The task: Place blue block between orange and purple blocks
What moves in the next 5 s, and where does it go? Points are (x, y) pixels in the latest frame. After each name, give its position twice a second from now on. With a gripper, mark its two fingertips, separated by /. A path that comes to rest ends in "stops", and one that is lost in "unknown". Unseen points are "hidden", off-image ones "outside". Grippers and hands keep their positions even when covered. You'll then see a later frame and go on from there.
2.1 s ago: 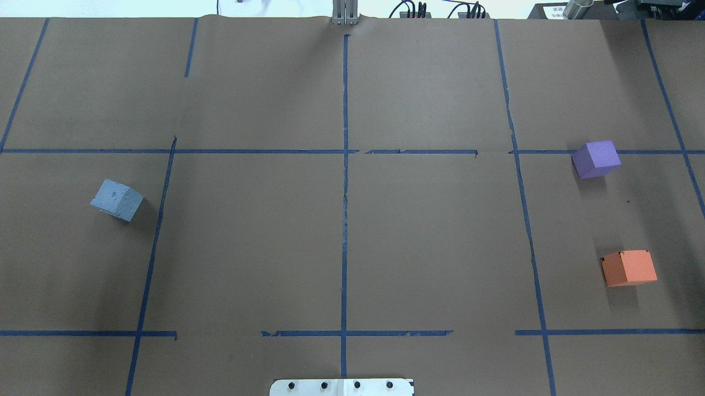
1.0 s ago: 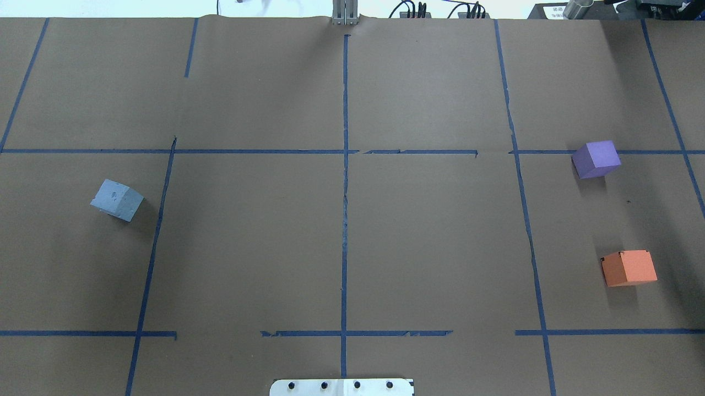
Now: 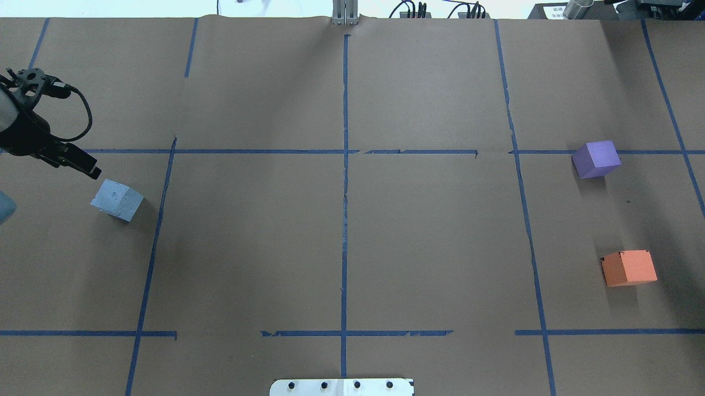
light blue block: (117, 200) (117, 200) (117, 200) (117, 200) (141, 185) (201, 176) (287, 193) (343, 206) stops
robot's left gripper: (62, 164)/(98, 175) (87, 178)/(124, 191) (101, 196)/(136, 209) (102, 193)/(136, 207) (120, 180)/(141, 188) (193, 169)/(214, 172) (298, 188)/(320, 187) (328, 203)/(355, 202) (299, 174)/(341, 172) (158, 113)/(200, 118) outside/(17, 98)
robot's right gripper: outside outside outside outside outside outside outside outside outside outside (671, 132)/outside

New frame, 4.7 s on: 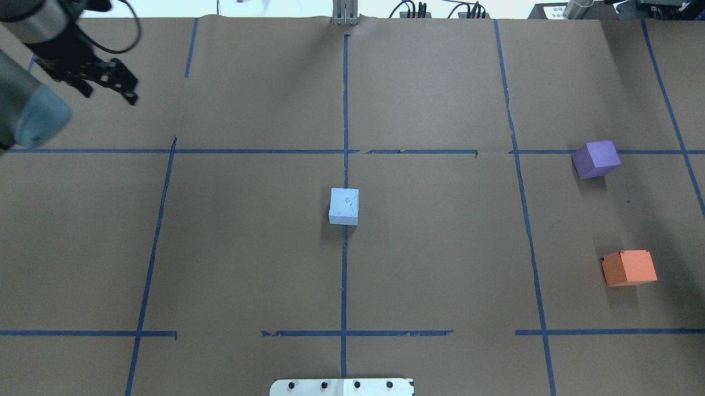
light blue block: (344, 206) (344, 206) (344, 206) (344, 206) (344, 206) (344, 206) (347, 203) (364, 188) (477, 173) (585, 186) (597, 198)
robot's left gripper: (93, 95)/(135, 102) outside outside stops
robot's right gripper: outside (633, 124)/(672, 119) (480, 134)/(521, 133) (354, 161)/(398, 164) (323, 189)/(365, 193) (330, 207)/(370, 209) (331, 208)/(366, 210) (348, 186)/(370, 188) (465, 170)/(488, 170) (587, 192)/(610, 189) (611, 206)/(636, 203)

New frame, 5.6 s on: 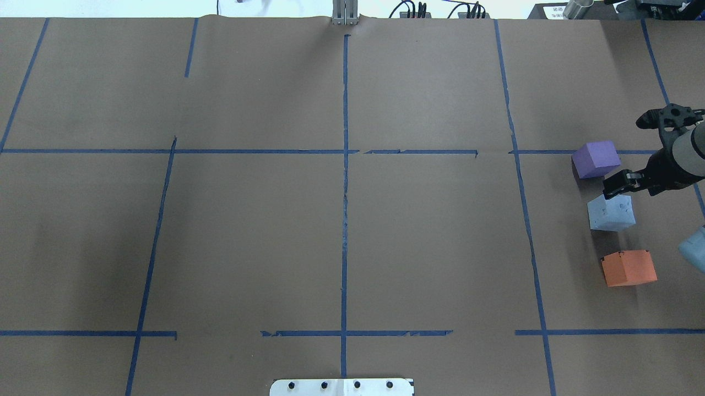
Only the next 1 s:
robot's right gripper: (607, 195)/(648, 191) (686, 162)/outside outside

